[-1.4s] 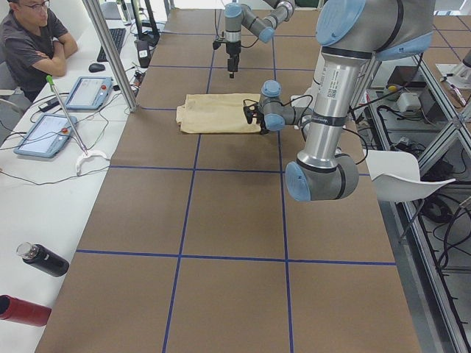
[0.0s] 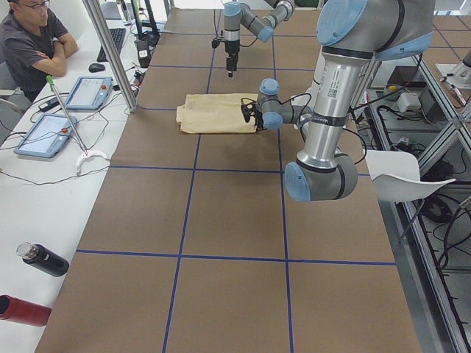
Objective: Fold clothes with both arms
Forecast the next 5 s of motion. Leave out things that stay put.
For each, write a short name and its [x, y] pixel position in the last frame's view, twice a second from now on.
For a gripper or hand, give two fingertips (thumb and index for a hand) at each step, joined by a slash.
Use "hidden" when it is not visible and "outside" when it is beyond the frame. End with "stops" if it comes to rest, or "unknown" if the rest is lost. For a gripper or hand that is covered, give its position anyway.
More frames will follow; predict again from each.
robot's left gripper: [258, 130]/[256, 126] [257, 130]/[256, 126] [256, 131]/[255, 126] [255, 129]/[255, 128] [254, 123]/[254, 122] stops
robot's right gripper: [231, 78]/[235, 72] [231, 78]/[235, 72] [231, 78]/[235, 72] [231, 78]/[235, 72] [231, 78]/[236, 72] [241, 91]/[249, 85] [254, 101]/[263, 94] [259, 107]/[267, 99] [258, 110]/[266, 102] stops

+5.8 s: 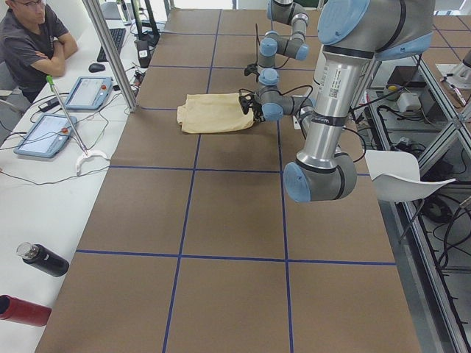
hand on the right: [54, 39]/[59, 41] [54, 39]/[59, 41] [54, 39]/[59, 41] [54, 39]/[59, 41] [54, 39]/[59, 41] [54, 39]/[59, 41] [54, 39]/[59, 41] [54, 39]/[59, 41] [54, 39]/[59, 41] [54, 39]/[59, 41] [53, 31]/[56, 31]
robot's left gripper: [255, 120]/[255, 120] [256, 121]/[256, 120] [272, 119]/[272, 118] [277, 111]/[277, 111] [258, 102]/[258, 101] [232, 99]/[232, 99] [212, 106]/[212, 105] [204, 111]/[203, 111] [202, 116]/[202, 115] stops
robot's right gripper: [260, 103]/[260, 102] [263, 100]/[263, 100] [275, 99]/[275, 99] [276, 97]/[276, 96] [256, 88]/[256, 88] [237, 85]/[237, 84] [215, 89]/[215, 89] [210, 92]/[210, 92] [208, 96]/[208, 95] [207, 97]/[207, 97] [204, 98]/[208, 95]

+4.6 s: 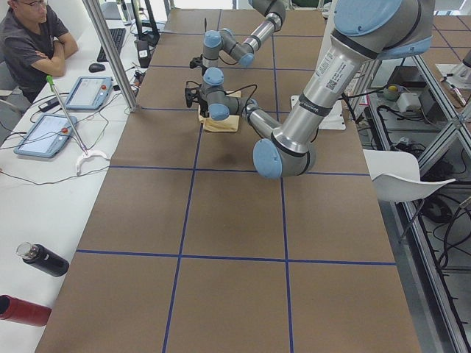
hand on the right: [54, 39]/[59, 41] [52, 28]/[56, 27] [50, 17]/[52, 13] [46, 17]/[47, 11] [43, 18]/[43, 10] [43, 17]/[43, 10] [43, 17]/[43, 10] [43, 17]/[43, 10] [43, 17]/[44, 9] [45, 20]/[46, 14] [49, 30]/[52, 28]
robot's left gripper: [202, 114]/[202, 114] [202, 116]/[202, 115] [200, 121]/[198, 109] [193, 129]/[192, 113] [188, 134]/[188, 118] [186, 137]/[186, 121] [186, 139]/[186, 123] [186, 140]/[186, 124] [187, 142]/[186, 125] [182, 143]/[182, 126] [172, 146]/[174, 128]
robot's right gripper: [207, 97]/[207, 97] [203, 98]/[209, 94] [198, 95]/[207, 89] [201, 96]/[208, 89] [215, 103]/[219, 96] [221, 111]/[222, 101] [214, 114]/[215, 103] [204, 113]/[206, 103] [195, 110]/[197, 99] [187, 102]/[189, 92] [184, 80]/[187, 71]

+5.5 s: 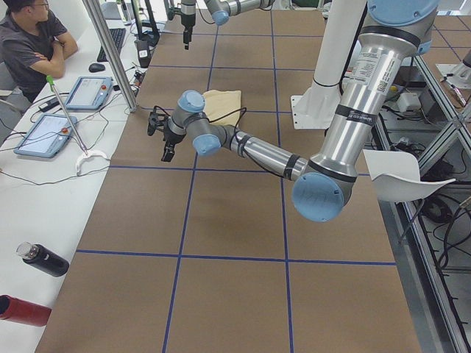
robot's left gripper: [164, 160]/[166, 142] [168, 180]/[170, 161] [166, 208]/[173, 189] [150, 243]/[165, 223] [159, 257]/[175, 234] [166, 261]/[181, 237] [174, 261]/[187, 237] [190, 263]/[201, 237] [200, 260]/[209, 234] stops
robot's right gripper: [187, 52]/[190, 44] [196, 40]/[197, 33] [204, 32]/[204, 24] [213, 22]/[212, 15] [222, 15]/[222, 10] [228, 6]/outside [236, 7]/[236, 1] stops

